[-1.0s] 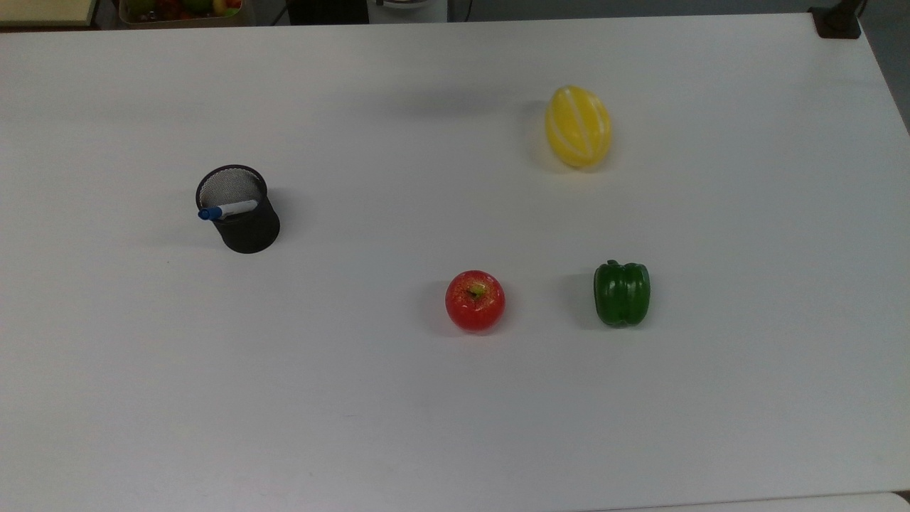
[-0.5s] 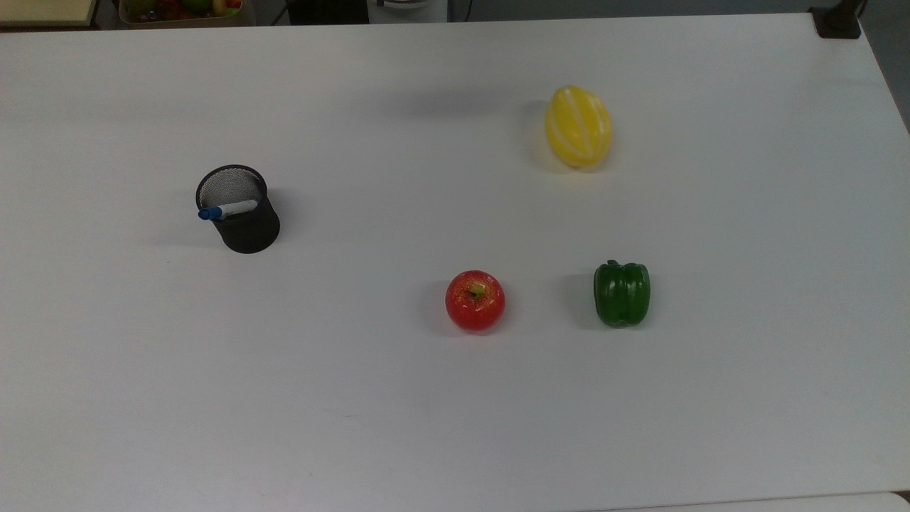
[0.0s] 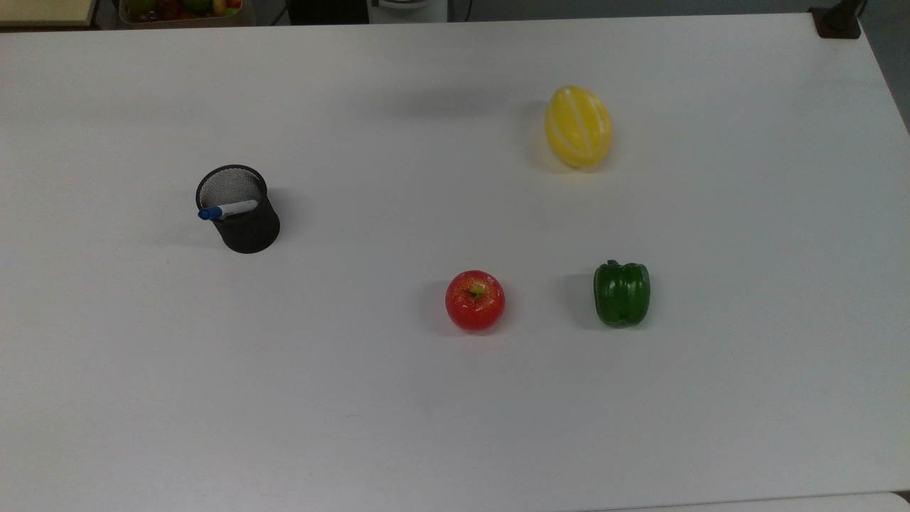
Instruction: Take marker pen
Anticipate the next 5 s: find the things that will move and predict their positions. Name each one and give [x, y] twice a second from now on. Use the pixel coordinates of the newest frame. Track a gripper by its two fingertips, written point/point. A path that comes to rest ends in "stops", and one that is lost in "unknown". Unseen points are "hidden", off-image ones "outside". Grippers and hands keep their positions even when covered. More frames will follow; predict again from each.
white marker pen with blue cap: [232, 209] [232, 209] [232, 209] [232, 209] [232, 209] [232, 209] [232, 209] [232, 209] [230, 209] [228, 208] [211, 193]
gripper: outside/[372, 2] outside [187, 46]/[265, 58] [168, 116]/[243, 130] [159, 163]/[231, 178] [164, 199]/[228, 212] [173, 207]/[222, 225] [191, 214]/[217, 225] [199, 218]/[213, 224] [200, 218]/[212, 223] [185, 202]/[197, 208]

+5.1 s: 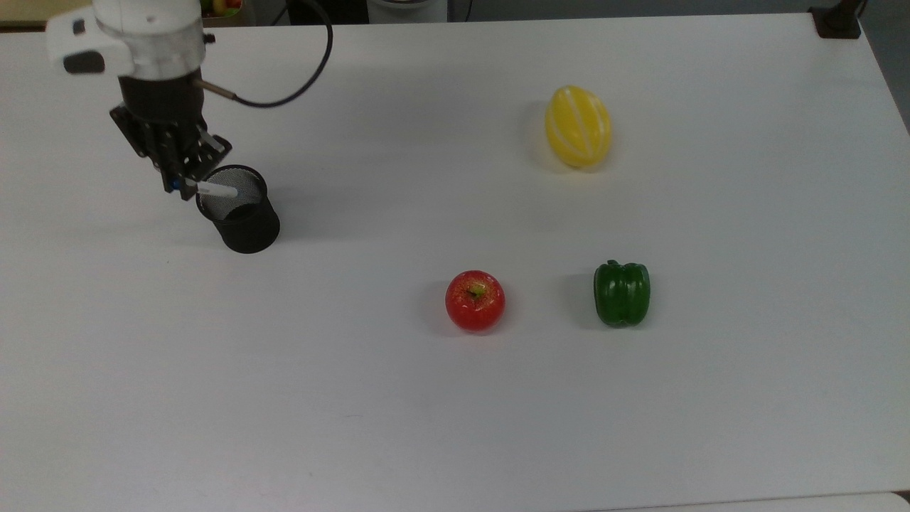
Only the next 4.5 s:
white marker pen with blue cap: [205, 188] [192, 158] [326, 163] [424, 136] [444, 133] [445, 152] [445, 171] [446, 186] stops
gripper: [176, 192]/[189, 198] [156, 151]/[170, 157] [306, 163]/[321, 166] [429, 138]/[444, 139] [436, 137]/[450, 139] [438, 162]/[451, 163] [438, 183]/[453, 185] [420, 180]/[471, 184] [406, 174]/[471, 180] [362, 82]/[437, 88]

